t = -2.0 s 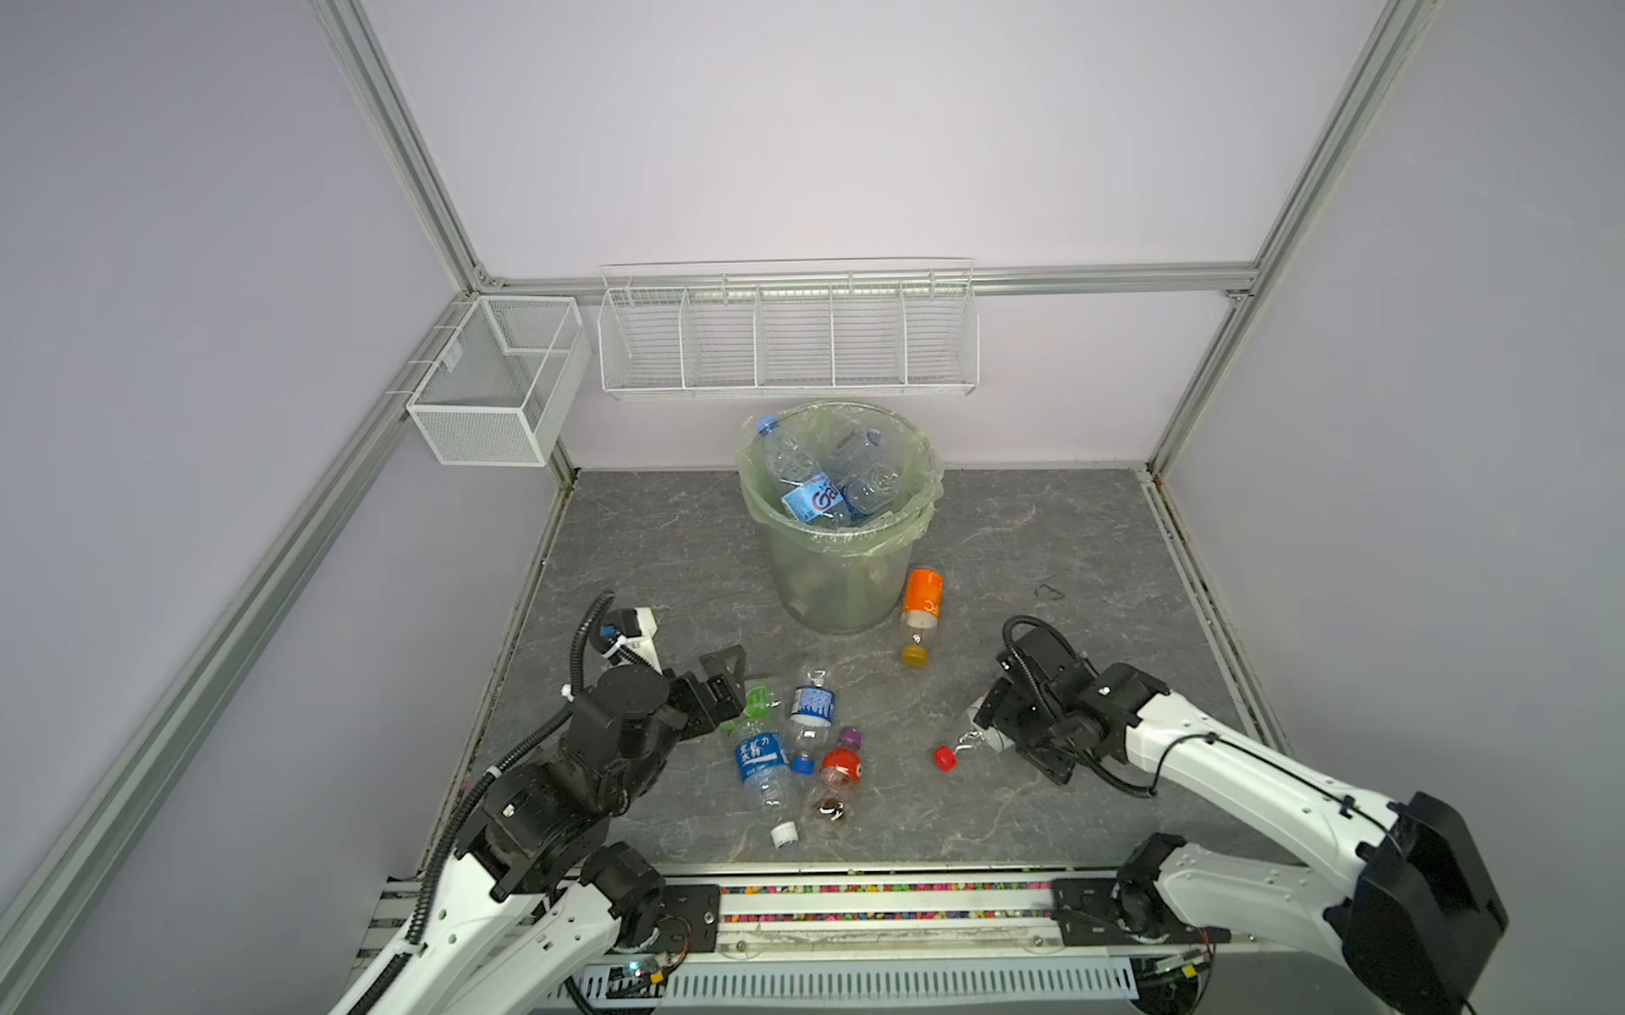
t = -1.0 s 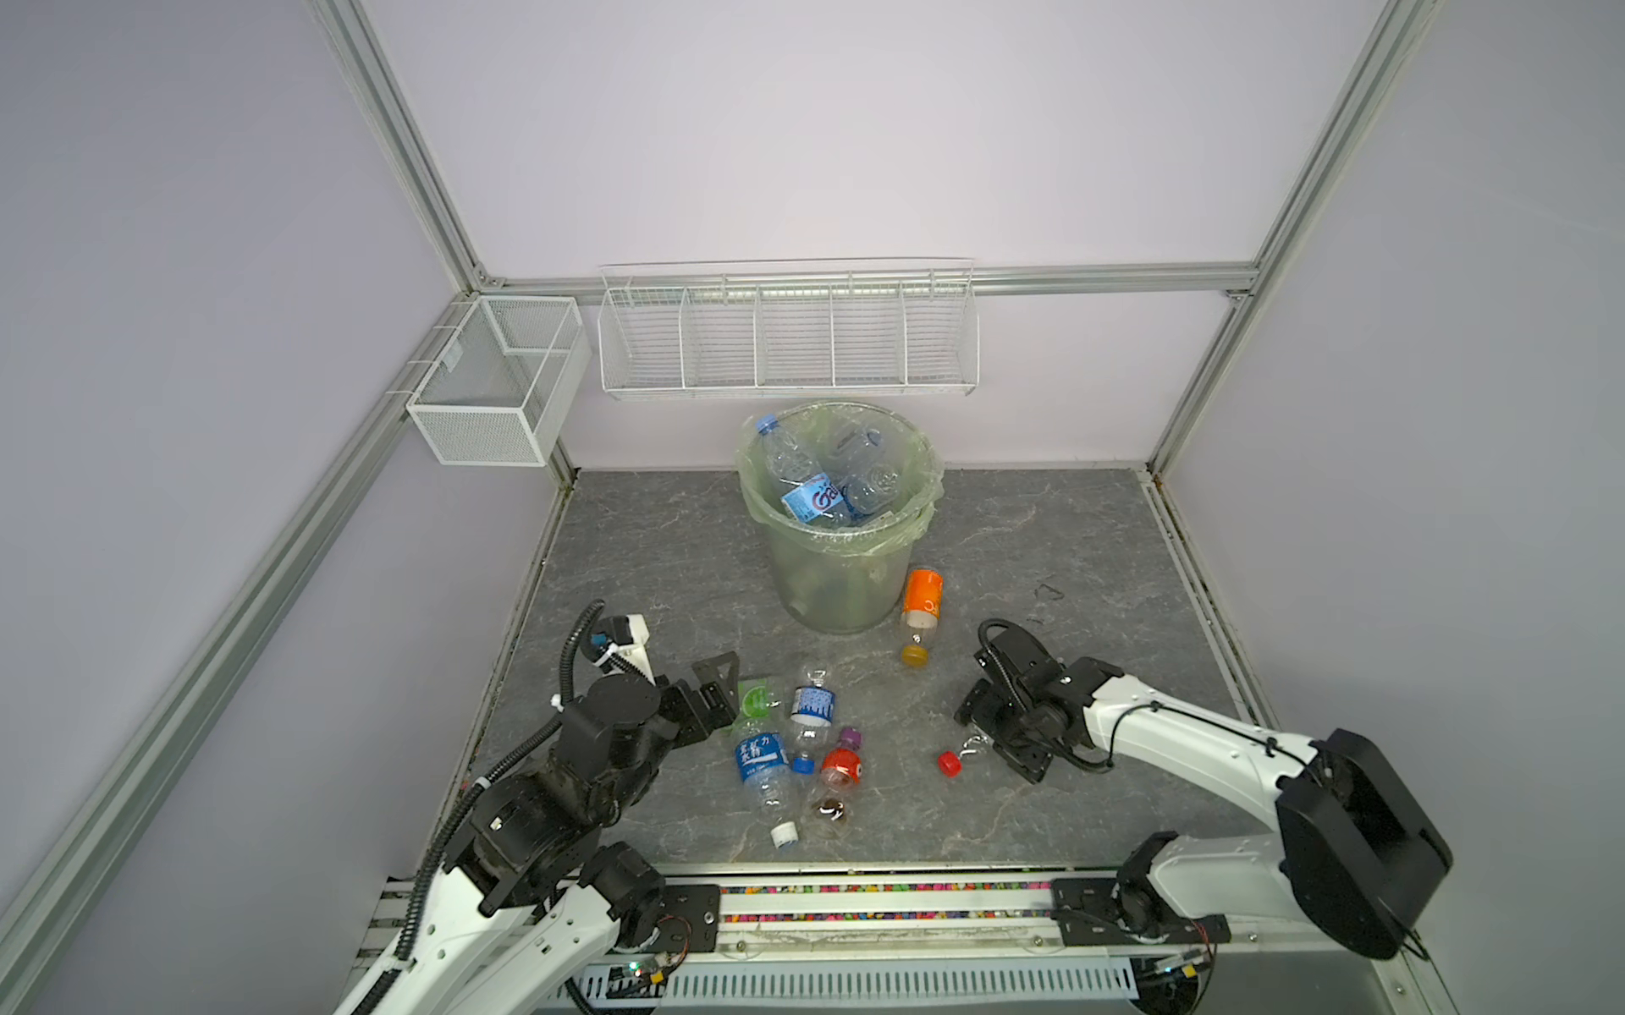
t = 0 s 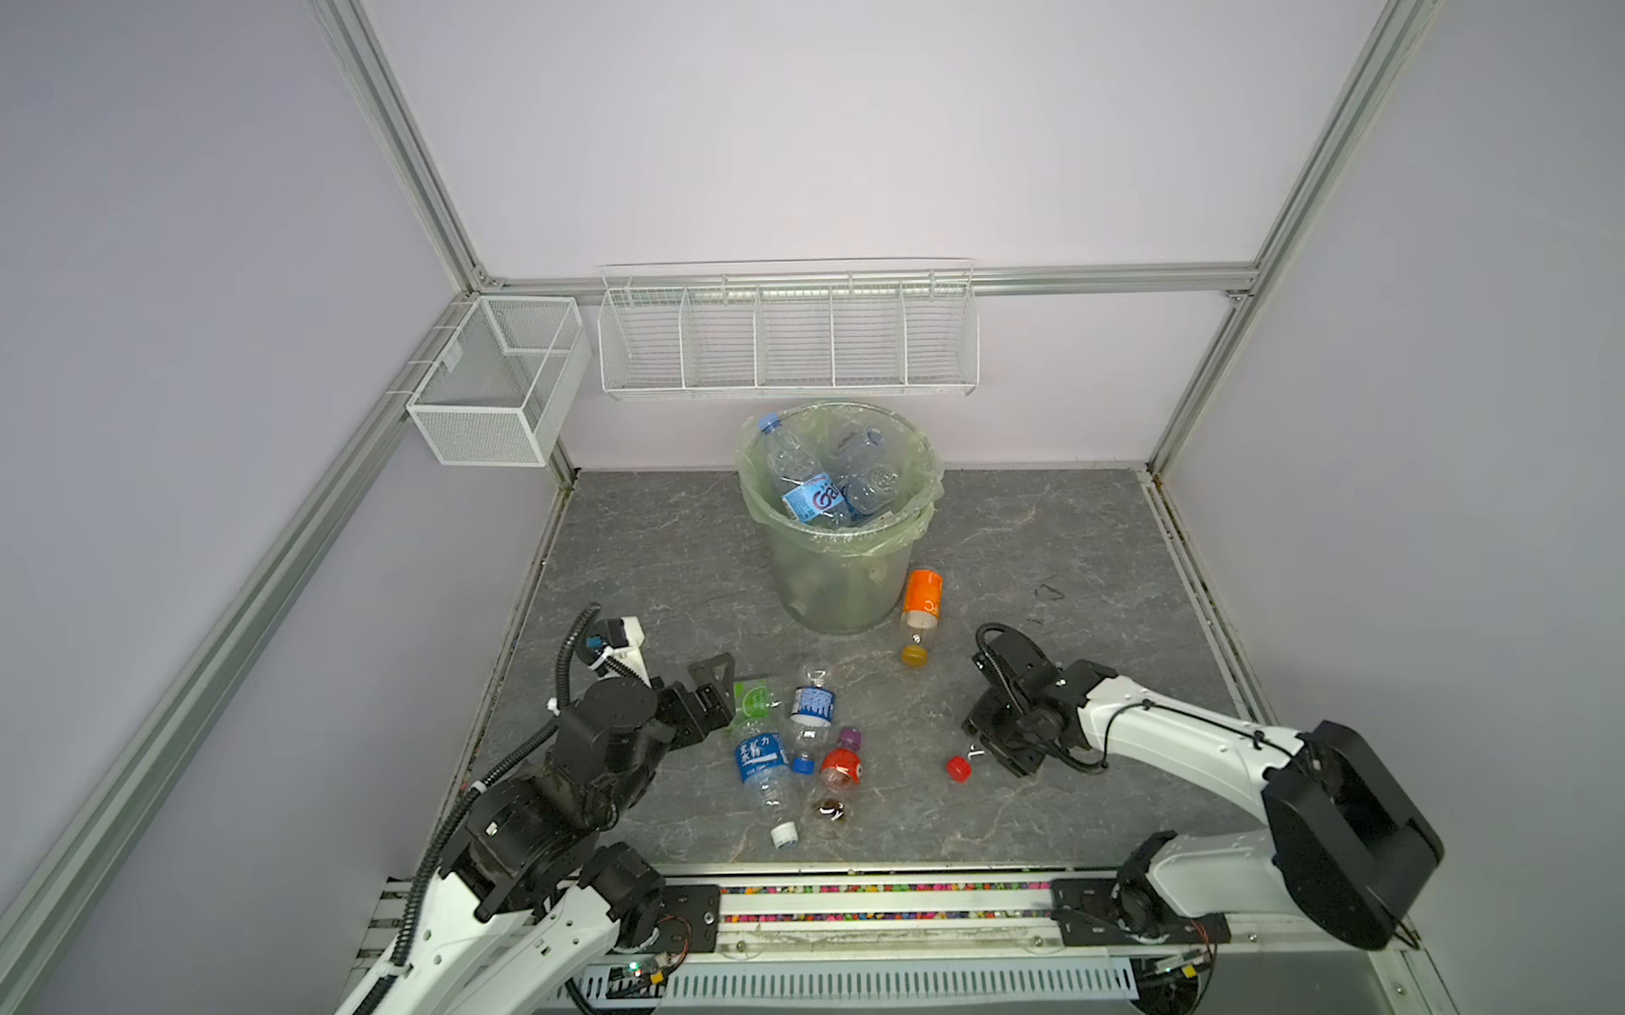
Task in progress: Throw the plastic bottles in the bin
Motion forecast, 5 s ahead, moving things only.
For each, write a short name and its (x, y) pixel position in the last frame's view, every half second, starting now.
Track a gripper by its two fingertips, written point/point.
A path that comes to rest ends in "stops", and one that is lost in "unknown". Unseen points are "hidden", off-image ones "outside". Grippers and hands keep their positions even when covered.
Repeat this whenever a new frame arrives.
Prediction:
clear bottle with red cap: (998, 728) (998, 721) (995, 705) (967, 671) (948, 625) (931, 570) (905, 490) (875, 433) (873, 408) (878, 498) (878, 505)
left gripper: (729, 660)/(734, 713) (729, 660)/(734, 713) (729, 660)/(734, 713) (729, 662)/(734, 715) (724, 677)/(733, 727) (720, 697)/(732, 743) (729, 708)/(736, 757) stops
right gripper: (970, 723)/(1008, 756) (972, 718)/(1006, 746) (972, 705)/(1006, 731) (954, 681)/(983, 703) (939, 640)/(966, 665) (924, 589)/(949, 620) (900, 517)/(928, 551) (868, 458)/(898, 494) (866, 426)/(891, 459) (854, 447)/(860, 490) (890, 458)/(898, 503)

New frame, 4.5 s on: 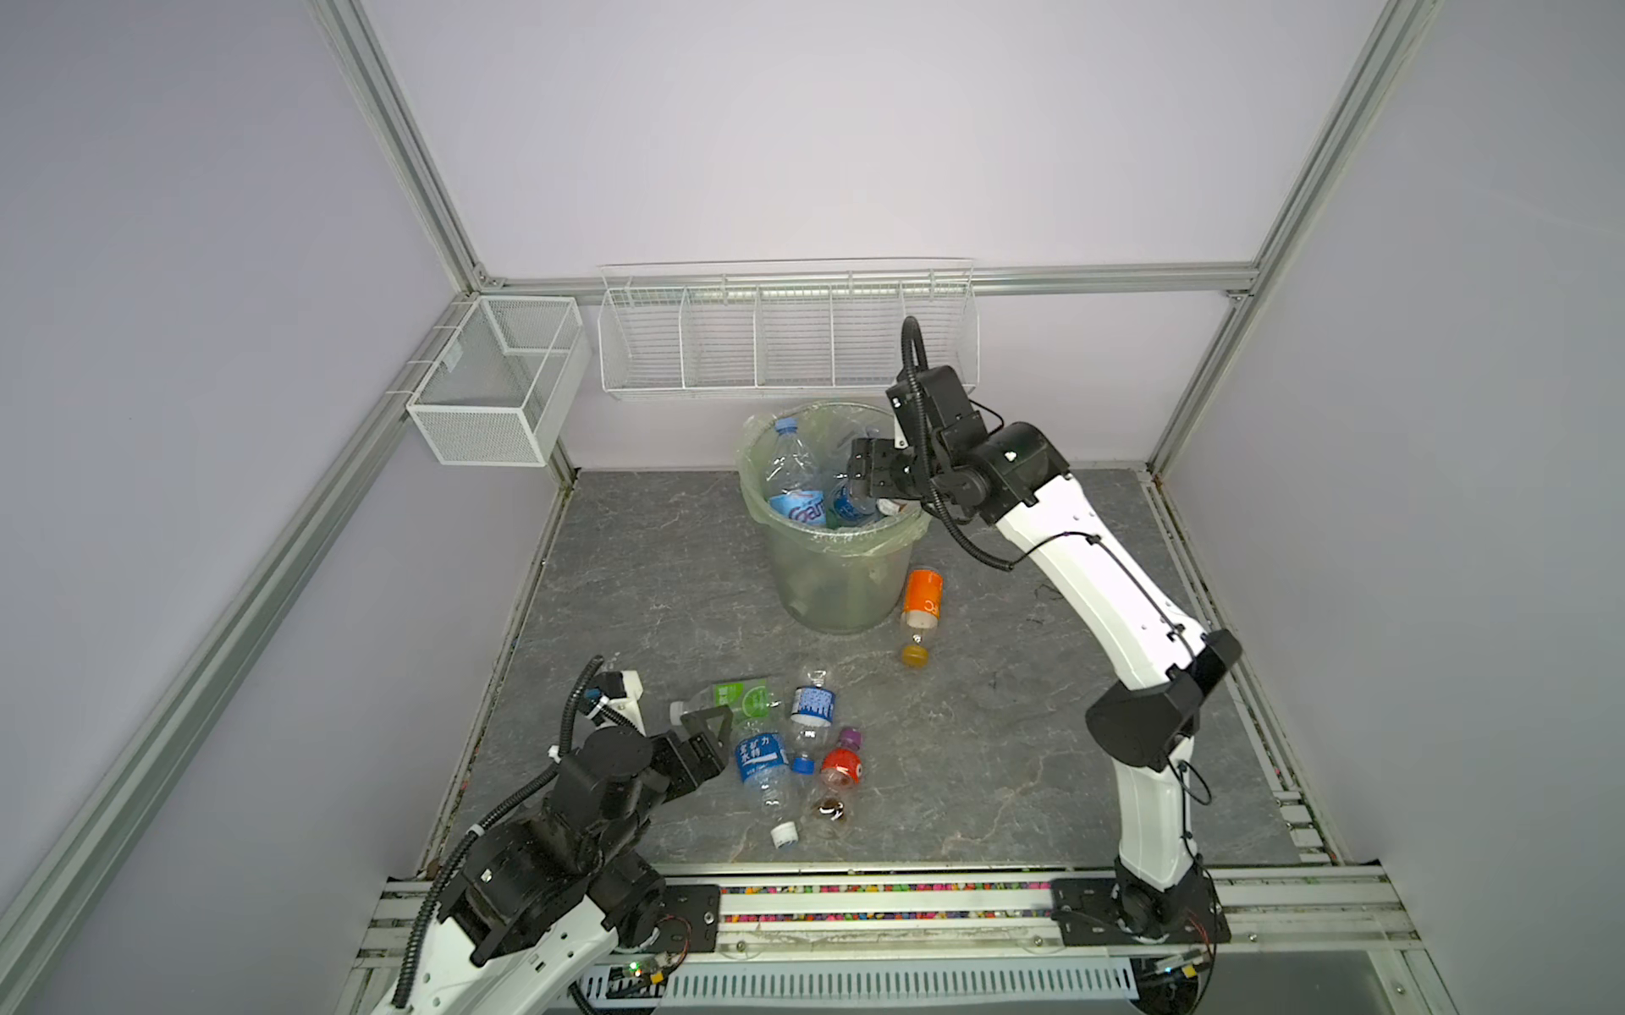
orange-label bottle: (922, 614) (922, 614) (922, 614) (922, 614) (922, 614) (922, 614) (922, 614) (925, 615) (940, 623) (957, 619) (985, 543)
left gripper: (726, 713)/(729, 764) (736, 716)/(739, 765) (749, 721)/(754, 769) stops
right gripper: (853, 449)/(858, 492) (893, 459)/(901, 504) (934, 469)/(945, 518) (958, 512)/(959, 556) (949, 551)/(946, 590) (915, 577)/(922, 611) (906, 587)/(924, 618) (912, 593)/(933, 620) (926, 605)/(953, 628) (942, 604)/(970, 627) (967, 534)/(993, 562)

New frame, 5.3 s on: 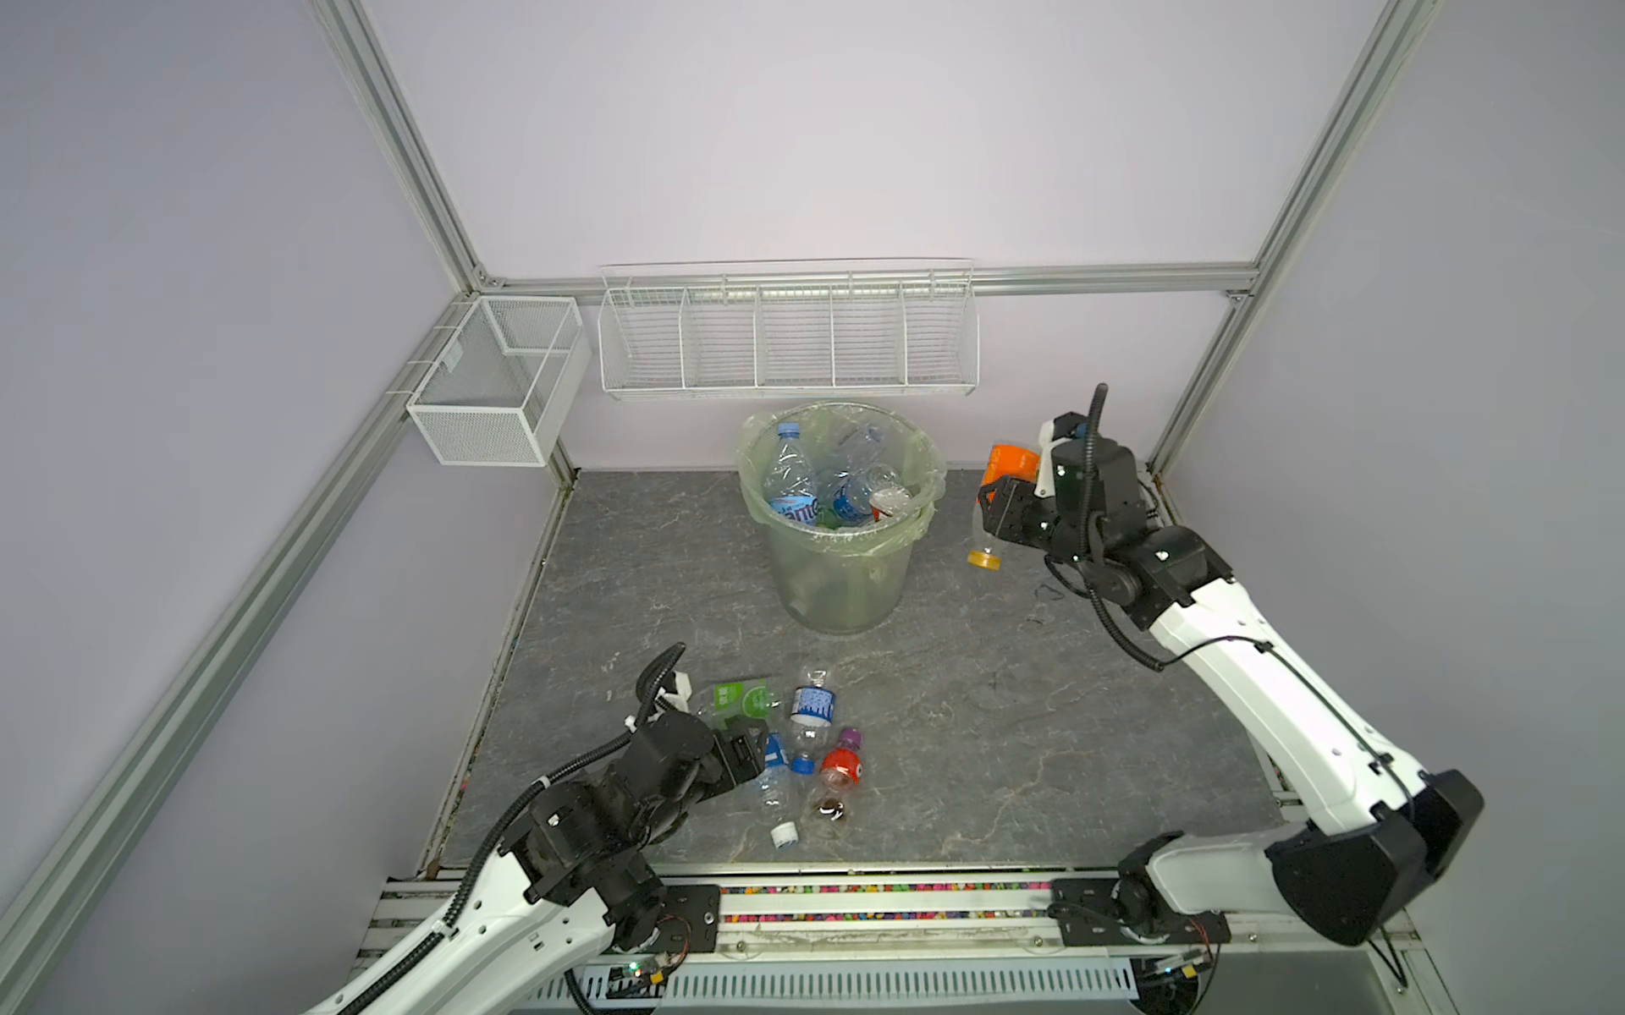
orange-label bottle: (1000, 502) (998, 386) (886, 431) (854, 479) (845, 492) stops
left gripper: (757, 726)/(762, 771) (757, 726)/(762, 771) (754, 726)/(759, 771) (752, 726)/(757, 771) (752, 726)/(757, 771) (759, 728)/(764, 771) (768, 734)/(775, 773) (769, 740)/(781, 776) (762, 752)/(783, 778) (750, 773)/(781, 773) (741, 777)/(771, 769)
right gripper: (980, 497)/(1006, 528) (975, 386)/(1000, 436) (868, 424)/(891, 457) (864, 438)/(881, 477) (878, 460)/(893, 503) (908, 487)/(925, 532) (927, 534)/(945, 578) (940, 576)/(957, 619) (951, 594)/(966, 638) stops

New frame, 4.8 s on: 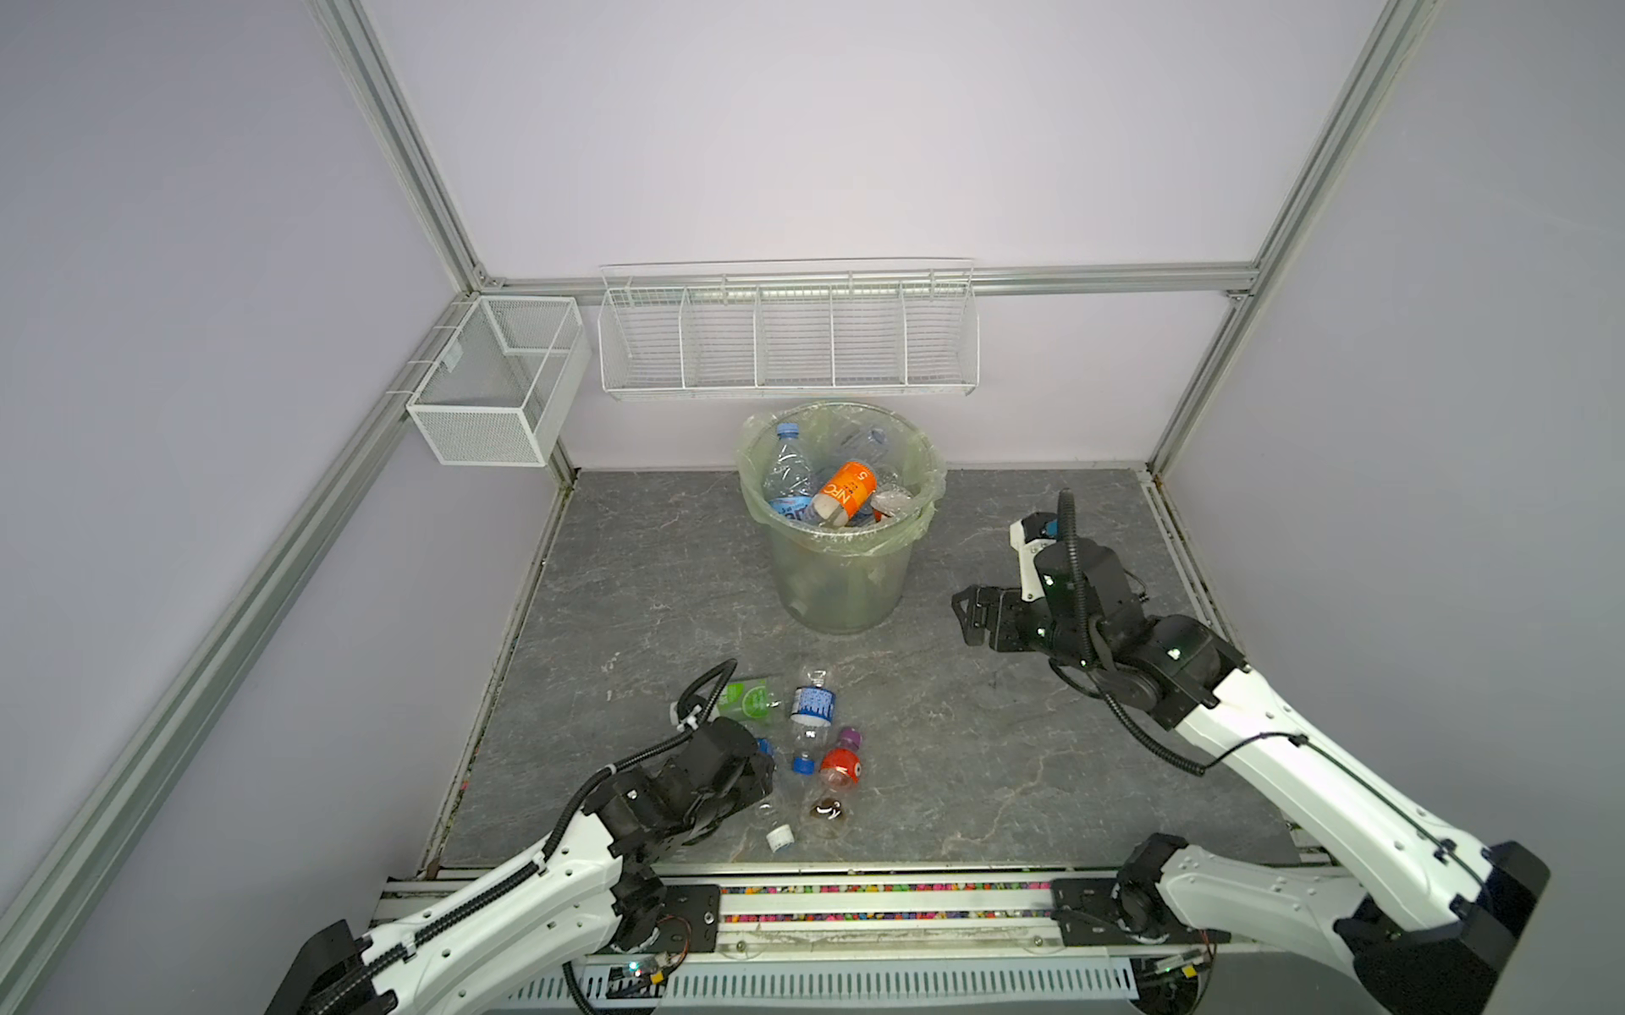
blue-label bottle with white cap: (759, 774) (752, 771) (745, 732) (738, 666) (740, 576) (785, 484) (827, 449) (857, 449) (866, 469) stops
left gripper: (744, 779)/(774, 771) (736, 774)/(767, 766) (729, 741)/(760, 732) (724, 684)/(757, 674) (727, 604)/(763, 594) (771, 508)/(808, 502) (817, 460)/(856, 456) (857, 425)/(883, 442) (861, 402)/(858, 461) (813, 491)/(813, 535) (774, 587)/(782, 626)
right gripper: (955, 596)/(967, 642) (957, 599)/(970, 645) (966, 611)/(979, 657) (977, 625)/(989, 671) (989, 641)/(1002, 687) (1002, 650)/(1015, 697) (1009, 655)/(1022, 703) (1013, 657)/(1026, 705) (1013, 657)/(1026, 705) (1001, 664)/(1019, 712) (972, 693)/(990, 737)

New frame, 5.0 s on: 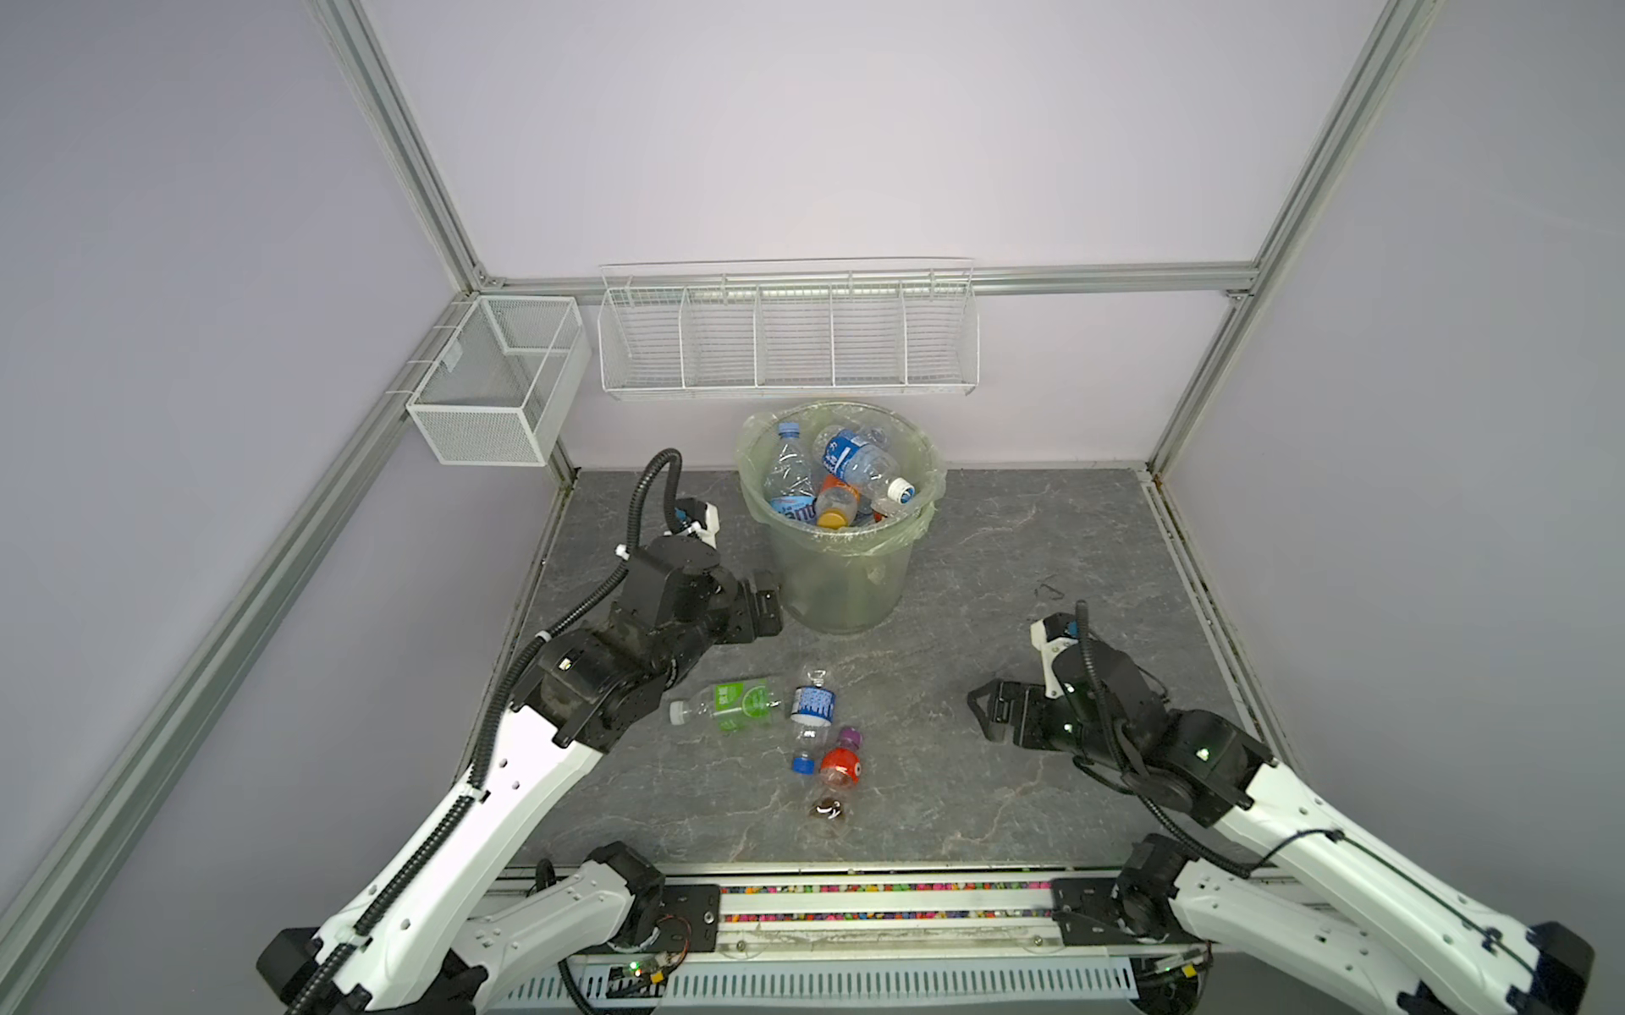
red-label bottle with purple cap: (838, 776) (838, 776) (838, 776) hidden hidden hidden hidden (851, 736) (911, 589) (891, 475) (823, 452)
left gripper: (772, 594)/(780, 632) (736, 634)/(747, 680) (730, 658)/(738, 701) (723, 668)/(730, 712) (719, 674)/(727, 717) stops
right gripper: (970, 695)/(988, 738) (909, 736)/(924, 776) (831, 765)/(844, 806) (803, 780)/(813, 820) (808, 786)/(838, 816) (816, 786)/(852, 807) (821, 776)/(857, 792) (825, 751)/(863, 766) (896, 606)/(929, 642) (876, 492)/(906, 525) (806, 454)/(833, 484)

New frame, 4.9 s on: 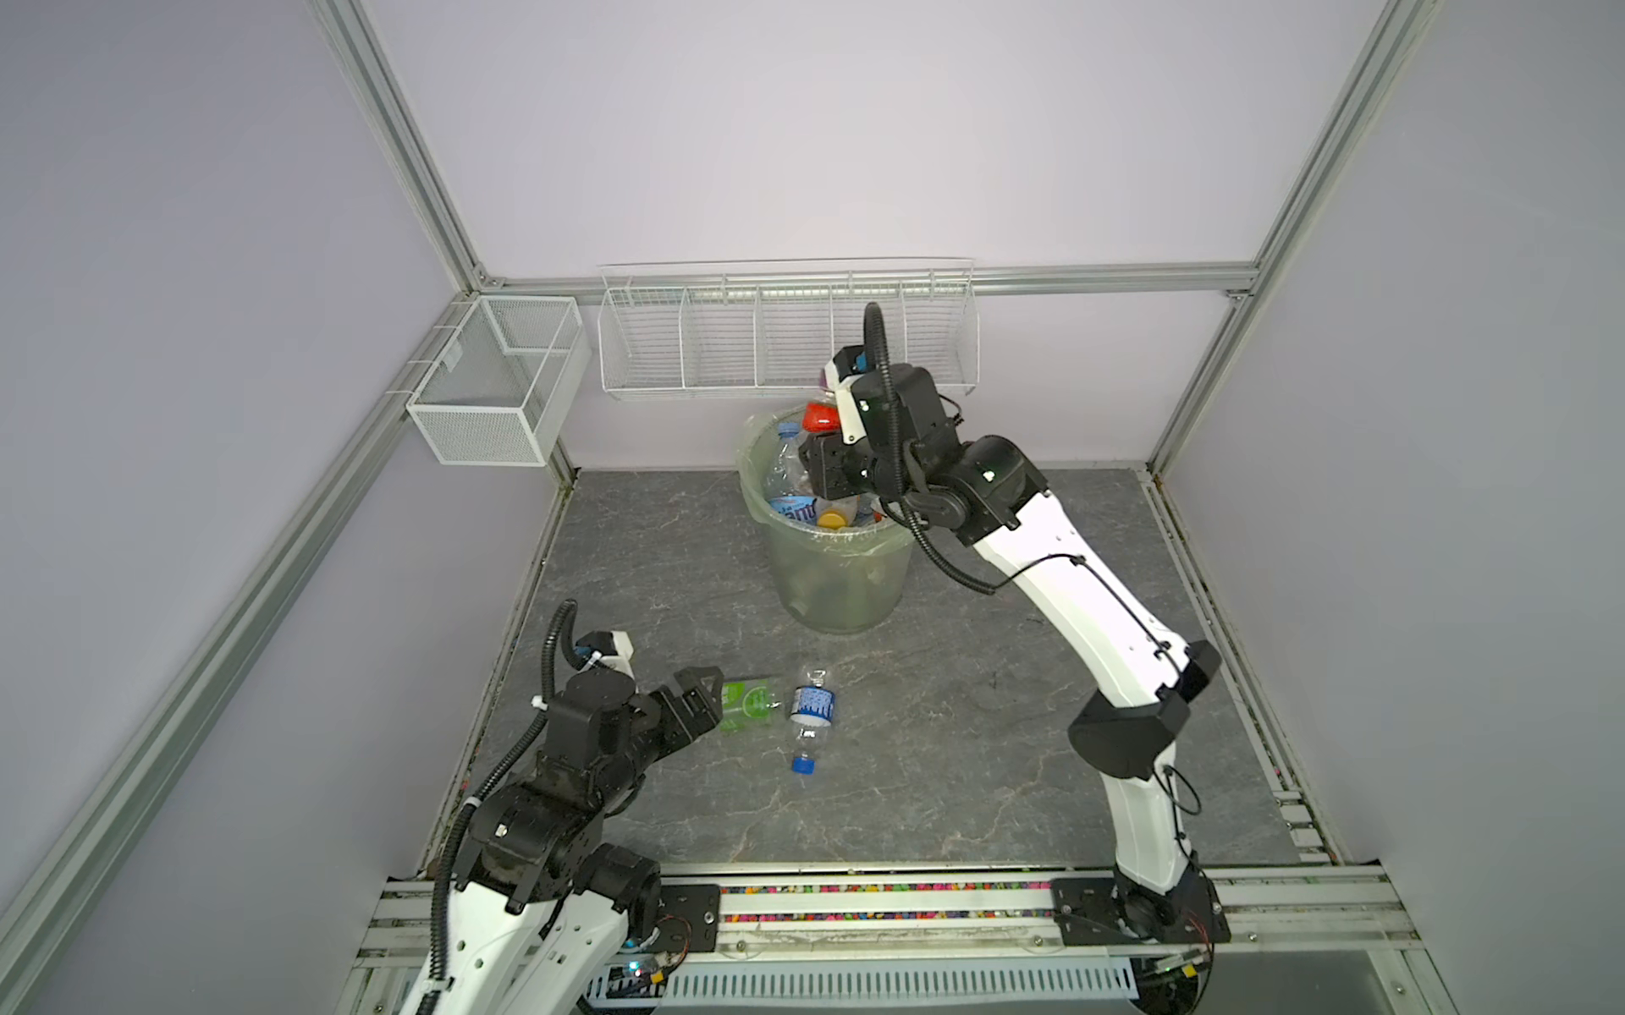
red-label bottle with purple cap: (823, 436) (825, 513) stops
green-label bottle: (729, 703) (729, 703) (729, 703) (729, 703) (729, 703) (729, 703) (729, 703) (729, 703) (727, 704) (717, 673) (713, 589)
left gripper: (716, 672)/(719, 721) (716, 672)/(719, 721) (728, 676)/(735, 721) (740, 679)/(751, 721) (752, 683)/(767, 721) (743, 683)/(748, 727) (739, 670)/(724, 736) (749, 667)/(715, 738) (746, 676)/(714, 734) (732, 652)/(706, 699) (729, 567)/(702, 612)
right gripper: (802, 452)/(833, 477) (820, 464)/(835, 510) (846, 503)/(863, 549) (873, 542)/(890, 588) (899, 581)/(917, 627) (909, 613)/(925, 658) (916, 621)/(931, 667) (925, 625)/(939, 671) (934, 627)/(947, 674) (945, 633)/(957, 680) (959, 642)/(972, 689)

